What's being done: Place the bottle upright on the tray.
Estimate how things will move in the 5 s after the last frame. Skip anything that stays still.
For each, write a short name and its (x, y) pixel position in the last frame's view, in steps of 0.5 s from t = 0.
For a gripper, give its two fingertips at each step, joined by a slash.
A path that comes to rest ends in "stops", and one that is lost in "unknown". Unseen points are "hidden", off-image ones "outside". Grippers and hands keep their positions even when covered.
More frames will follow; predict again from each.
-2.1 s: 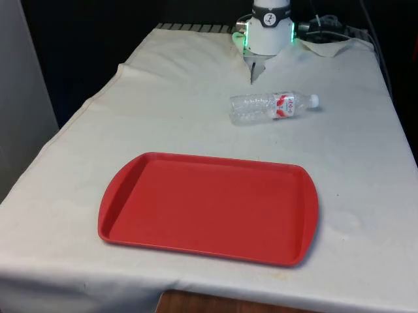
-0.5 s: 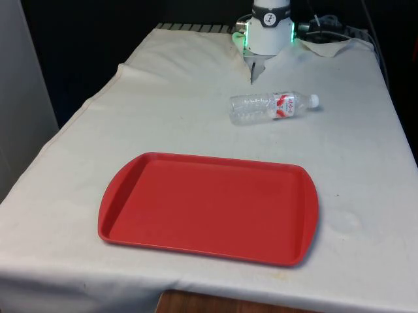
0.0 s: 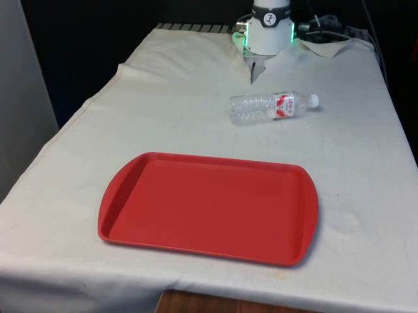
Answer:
black two-finger gripper: outside outside (253, 5)/(295, 7) (252, 16)/(294, 18) (251, 31)/(292, 31) (251, 46)/(291, 47) (252, 56)/(293, 56) (253, 57)/(294, 58) (257, 58)/(297, 57) (262, 60)/(301, 56) (265, 62)/(304, 57)

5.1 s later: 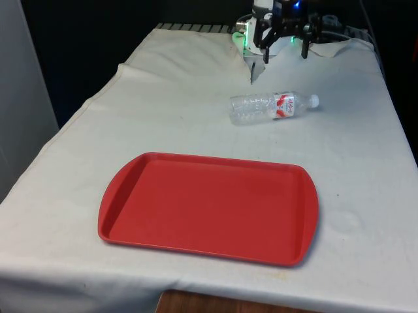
black two-finger gripper: (266, 62)/(304, 57) (269, 64)/(308, 59) (272, 68)/(310, 62) (275, 73)/(311, 67) (276, 74)/(310, 66) (275, 76)/(306, 66) (274, 77)/(302, 65) (274, 77)/(297, 65) (274, 78)/(293, 65) (274, 79)/(289, 65) (275, 79)/(285, 65)

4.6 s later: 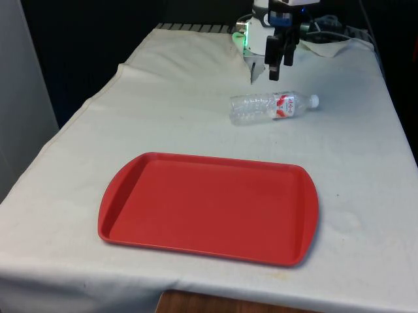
black two-finger gripper: (274, 79)/(288, 65) (275, 79)/(284, 65) (277, 80)/(280, 65) (279, 81)/(277, 65) (281, 82)/(276, 65) (282, 82)/(273, 66) (284, 82)/(271, 66) (285, 82)/(269, 66) (286, 82)/(270, 66) (287, 83)/(270, 67) (292, 83)/(274, 68)

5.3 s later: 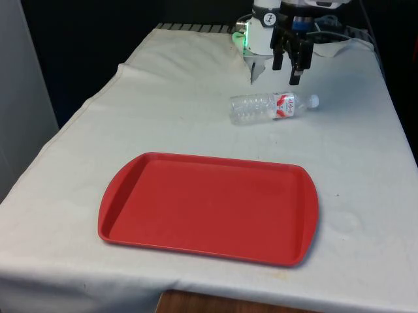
black two-finger gripper: (294, 83)/(276, 68) (292, 87)/(275, 72) (291, 89)/(274, 74) (288, 91)/(271, 75) (285, 92)/(268, 76) (282, 93)/(265, 77) (281, 93)/(265, 77) (285, 92)/(268, 78) (293, 98)/(276, 84) (293, 105)/(276, 89) (291, 104)/(273, 87)

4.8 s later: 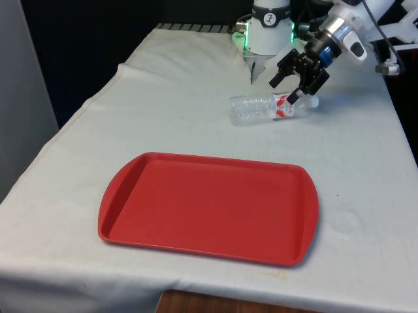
clear plastic bottle with red and white label: (273, 107) (273, 107) (273, 107) (274, 108) (274, 109) (275, 107) (274, 99) (272, 87) (272, 76) (274, 66) (275, 56)
black two-finger gripper: (290, 102)/(272, 85) (293, 108)/(274, 89) (292, 110)/(274, 91) (290, 113)/(274, 95) (288, 117)/(273, 98) (285, 114)/(275, 102) (281, 106)/(275, 97) (279, 94)/(274, 86) (280, 83)/(275, 75) (283, 73)/(277, 64) (285, 62)/(279, 54)

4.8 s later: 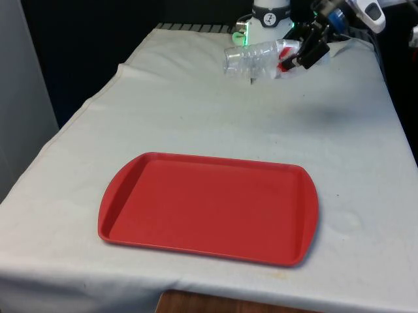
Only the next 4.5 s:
clear plastic bottle with red and white label: (274, 60) (277, 49) (279, 41) (282, 41) (286, 46) (290, 53) (295, 61) (301, 73) (308, 86) (314, 100)
black two-finger gripper: (284, 67)/(278, 58) (286, 56)/(280, 48) (288, 47)/(283, 40) (291, 47)/(285, 39) (296, 51)/(290, 43) (301, 57)/(295, 49) (307, 64)/(301, 56) (313, 75)/(307, 66) (319, 89)/(313, 79) (325, 102)/(320, 92)

